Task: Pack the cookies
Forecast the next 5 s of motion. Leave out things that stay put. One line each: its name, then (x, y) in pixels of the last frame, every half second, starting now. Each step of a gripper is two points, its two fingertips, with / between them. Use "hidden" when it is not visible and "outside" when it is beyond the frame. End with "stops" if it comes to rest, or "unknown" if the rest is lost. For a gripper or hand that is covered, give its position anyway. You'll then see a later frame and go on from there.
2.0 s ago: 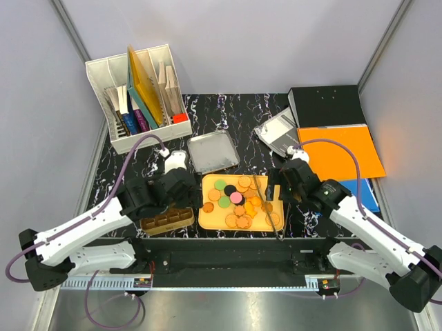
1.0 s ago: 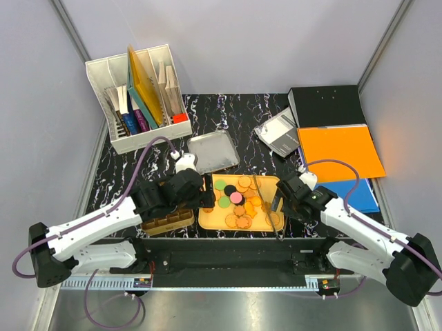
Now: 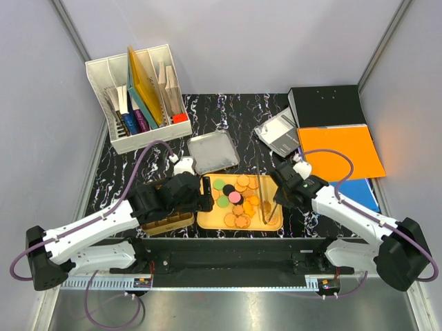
metal tongs: (267, 188) (268, 179) (270, 186) (270, 186) (270, 186) (273, 182) (276, 177) (271, 164) (254, 160) (259, 168) (268, 190)
robot's left gripper: (187, 201)/(212, 201) (187, 200)/(212, 200) (187, 200)/(212, 201) (188, 201)/(213, 201) (188, 201)/(213, 201) (187, 202)/(212, 202) (187, 202)/(212, 202) (187, 202)/(212, 203) (190, 199)/(202, 198) (190, 200)/(196, 199) (185, 198)/(201, 196)
robot's right gripper: (279, 200)/(279, 200) (281, 184)/(281, 184) (272, 181)/(292, 186) (260, 182)/(281, 181) (263, 192)/(285, 191) (265, 198)/(285, 196) (273, 185)/(284, 184) (277, 166)/(277, 166) (258, 170)/(258, 170) (262, 177)/(262, 177) (269, 197)/(274, 196)

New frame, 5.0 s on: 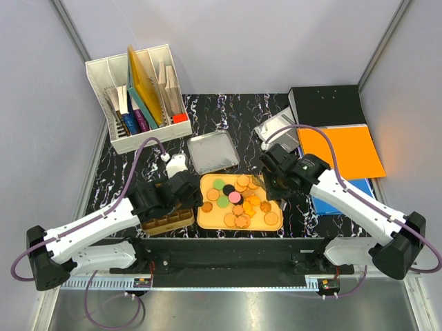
metal tongs: (268, 190) (266, 195) (258, 203) (260, 205) (258, 205) (256, 200) (241, 188) (215, 188) (198, 194) stops
orange flower-shaped cookie: (248, 193) (248, 193) (248, 193) (248, 193) (246, 194) (243, 189) (230, 176) (200, 178) (181, 188) (178, 193) (179, 194)
robot's left gripper: (185, 198)/(201, 196) (184, 198)/(200, 197) (174, 199)/(199, 195) (171, 202)/(196, 197) (171, 203)/(196, 198) (170, 204)/(195, 199) (151, 194)/(174, 184) (137, 201)/(154, 183) (138, 202)/(156, 183) (139, 202)/(160, 185) (140, 203)/(161, 187)
robot's right gripper: (269, 197)/(274, 196) (268, 203)/(279, 200) (261, 214)/(272, 209) (263, 215)/(275, 210) (261, 216)/(272, 211) (260, 214)/(267, 211) (246, 193)/(253, 190) (215, 195)/(221, 191) (201, 200)/(207, 196) (199, 203)/(209, 195) (204, 198)/(206, 197)

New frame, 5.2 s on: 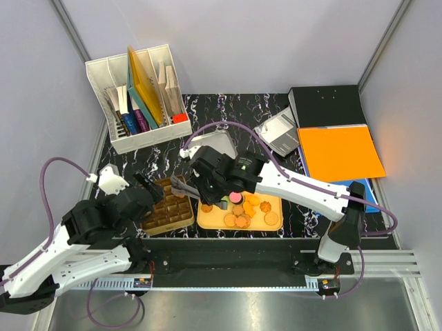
metal tongs: (198, 193) (203, 203) (216, 203) (232, 198) (247, 193) (255, 217) (256, 221) (256, 221) (256, 221) (258, 212) (261, 201)
robot's left gripper: (140, 204)/(161, 187) (141, 206)/(163, 191) (141, 207)/(163, 192) (142, 207)/(164, 192) (150, 202)/(174, 190) (157, 197)/(182, 187) (163, 198)/(188, 189) (163, 202)/(188, 194) (162, 205)/(187, 196) stops
robot's right gripper: (204, 201)/(206, 199) (211, 213)/(213, 211) (207, 207)/(208, 206) (211, 194)/(213, 193) (251, 199)/(263, 194) (255, 203)/(270, 198) (257, 223)/(278, 215) (249, 232)/(272, 223) (250, 235)/(271, 228) (261, 232)/(268, 230) (262, 211)/(264, 211)

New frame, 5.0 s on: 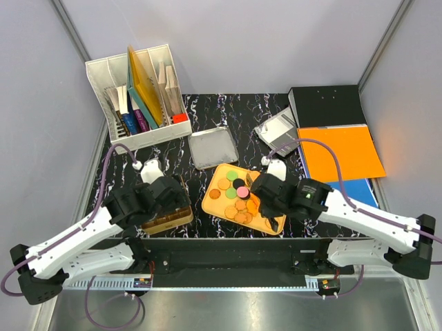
metal tongs: (261, 201) (264, 200) (272, 207) (269, 209) (266, 206) (250, 186) (214, 195) (202, 200) (191, 205) (191, 205) (196, 206)
orange fish-shaped cookie: (256, 199) (256, 195) hidden hidden hidden (236, 165) (195, 185) (186, 193) (176, 201) stops
robot's left gripper: (162, 205)/(187, 197) (166, 205)/(190, 197) (169, 208)/(193, 199) (169, 209)/(193, 199) (168, 209)/(192, 199) (161, 207)/(185, 197) (140, 203)/(162, 187) (138, 203)/(158, 186) stops
robot's right gripper: (263, 209)/(263, 209) (267, 209)/(268, 209) (273, 218)/(284, 215) (269, 221)/(282, 218) (271, 219)/(278, 217) (249, 190)/(256, 187) (217, 202)/(223, 198) (199, 209)/(204, 204) (198, 212)/(203, 207) (192, 213)/(202, 201) (205, 214)/(213, 205)

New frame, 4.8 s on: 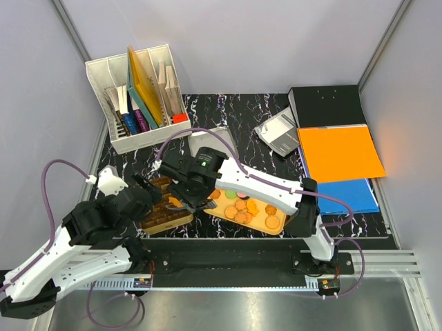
metal tongs: (191, 205) (202, 208) (205, 203) (206, 200) (207, 200) (206, 198) (213, 193) (242, 187) (257, 200) (259, 212) (261, 220)
orange fish-shaped cookie: (175, 202) (178, 200) (184, 195) (189, 191) (189, 193) (186, 194) stops
robot's left gripper: (138, 206)/(159, 189) (139, 206)/(161, 190) (139, 207)/(162, 191) (139, 207)/(162, 191) (141, 206)/(164, 191) (142, 206)/(165, 191) (143, 205)/(166, 191) (146, 204)/(170, 190) (150, 205)/(174, 193) (152, 207)/(176, 195) (154, 208)/(178, 196)
robot's right gripper: (193, 210)/(202, 199) (209, 212)/(215, 206) (211, 210)/(215, 206) (214, 203)/(218, 200) (212, 204)/(216, 200) (208, 206)/(216, 199) (214, 198)/(217, 195) (250, 185)/(253, 183) (260, 205)/(263, 204) (262, 221)/(265, 220) (260, 228)/(267, 226)

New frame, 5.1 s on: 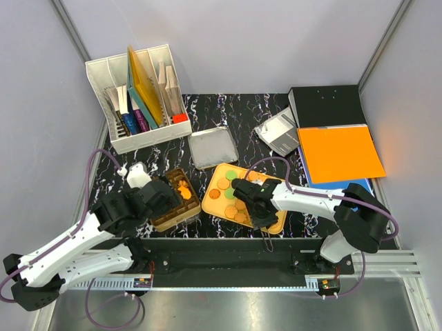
metal tongs: (261, 221) (265, 219) (256, 197) (225, 201) (220, 205) (207, 197) (203, 200) (202, 195) (203, 192) (202, 190) (189, 185)
orange fish-shaped cookie: (185, 192) (185, 192) (185, 192) (185, 192) (185, 192) (185, 192) (185, 191) (186, 191) (185, 187) (182, 183) hidden
robot's left gripper: (154, 209)/(178, 196) (154, 211)/(178, 199) (154, 211)/(178, 198) (147, 206)/(170, 192) (146, 208)/(169, 193) (146, 208)/(169, 194) (142, 210)/(164, 196) stops
robot's right gripper: (259, 229)/(267, 226) (266, 229)/(269, 228) (260, 206)/(263, 205) (225, 212)/(230, 209) (223, 212)/(228, 208) (208, 203)/(217, 196) (205, 206)/(213, 200) (206, 202)/(211, 199) (208, 198)/(212, 195) (207, 197)/(211, 194) (188, 182)/(192, 179)

